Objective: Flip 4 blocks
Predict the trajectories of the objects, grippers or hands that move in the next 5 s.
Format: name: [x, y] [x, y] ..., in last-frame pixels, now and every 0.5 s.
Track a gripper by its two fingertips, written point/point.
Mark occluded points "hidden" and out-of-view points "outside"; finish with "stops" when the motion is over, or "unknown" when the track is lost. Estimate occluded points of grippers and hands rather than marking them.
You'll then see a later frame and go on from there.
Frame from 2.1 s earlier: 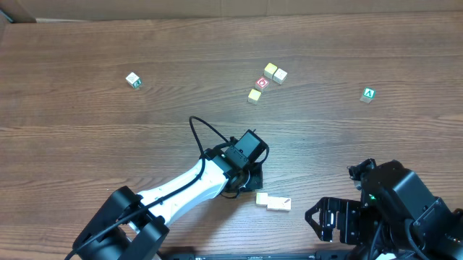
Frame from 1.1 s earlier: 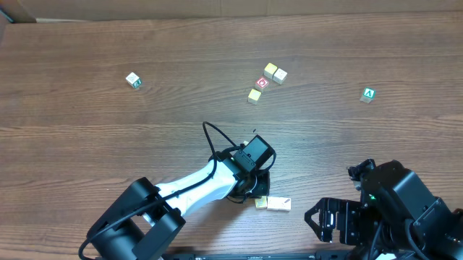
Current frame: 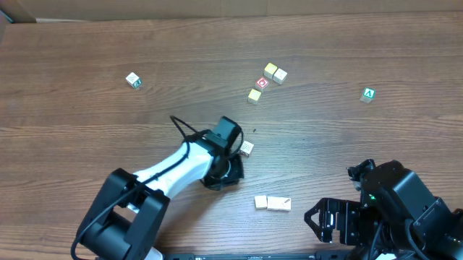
robot's left gripper: [235, 183]/[235, 183] [242, 198]/[242, 198] [251, 197]/[251, 197] [253, 197]/[253, 197] [255, 197]/[255, 197] [253, 202]/[253, 202] [255, 205]/[255, 205] [251, 203]/[251, 203] [237, 170]/[240, 170] [235, 146]/[257, 151] [237, 145]/[254, 154]

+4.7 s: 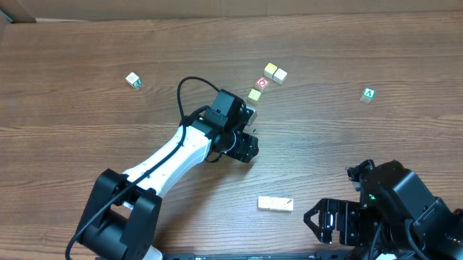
robot's left gripper: [235, 144]/[255, 151] [238, 146]/[254, 154] [242, 143]/[255, 149] [243, 144]/[253, 149] [243, 146]/[253, 151] [244, 149]/[253, 153] [247, 147]/[251, 149] [240, 155]/[244, 157] [237, 193]/[241, 193] [243, 207]/[247, 207] [244, 204]/[248, 204]

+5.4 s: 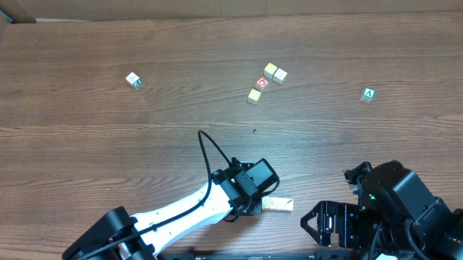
robot's left gripper: [244, 204]/[248, 204] [245, 205]/[249, 205] [244, 206]/[252, 206] [242, 206]/[254, 206] [240, 203]/[253, 203] [232, 211]/[232, 211] [235, 211]/[235, 211] [239, 206]/[239, 206] [242, 204]/[242, 204] [243, 203]/[243, 203] [238, 216]/[238, 216]

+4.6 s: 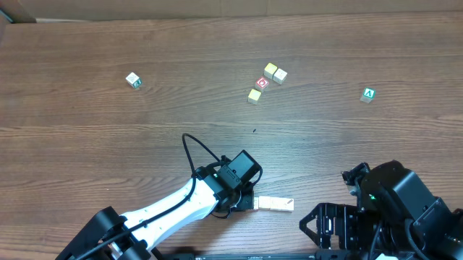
robot's left gripper: [243, 203]/[243, 203] [243, 220]/[243, 220] [254, 222]/[254, 222] [256, 219]/[256, 219] [254, 216]/[254, 216] [255, 214]/[255, 214] [255, 213]/[255, 213] [255, 212]/[255, 212] [256, 213]/[256, 213] [256, 213]/[256, 213] [225, 205]/[242, 208]

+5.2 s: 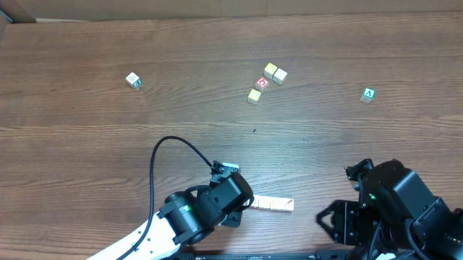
robot's left gripper: [222, 201]/[239, 204] [221, 201]/[221, 201] [229, 197]/[229, 197] [231, 203]/[231, 203] [233, 204]/[233, 204] [237, 202]/[238, 202] [239, 200]/[239, 200] [237, 203]/[237, 203] [242, 198]/[242, 198] stops
robot's right gripper: [319, 219]/[330, 220] [324, 224]/[328, 225] [306, 222]/[309, 223] [300, 218]/[304, 219] [303, 203]/[304, 204] [302, 216]/[304, 217] [298, 212]/[299, 213] stops

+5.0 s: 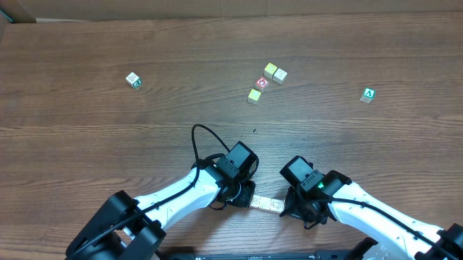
wooden block with hammer drawing: [287, 208] [284, 209] [283, 210] [282, 210] [280, 211] stops
robot's left gripper: [245, 199]/[245, 199] [241, 197]/[241, 197] [239, 193]/[239, 193] [238, 197]/[238, 197] [239, 199]/[239, 199] [238, 198]/[238, 198] [237, 197]/[237, 197] [237, 193]/[237, 193] stops
robot's right gripper: [295, 212]/[296, 212] [292, 215]/[293, 216] [289, 219]/[290, 219] [288, 220]/[288, 220] [287, 221]/[287, 221] [284, 222]/[284, 222] [284, 224]/[285, 224] [284, 225]/[284, 225] [284, 225]/[284, 225] [282, 227]/[282, 227] [281, 228]/[281, 228]

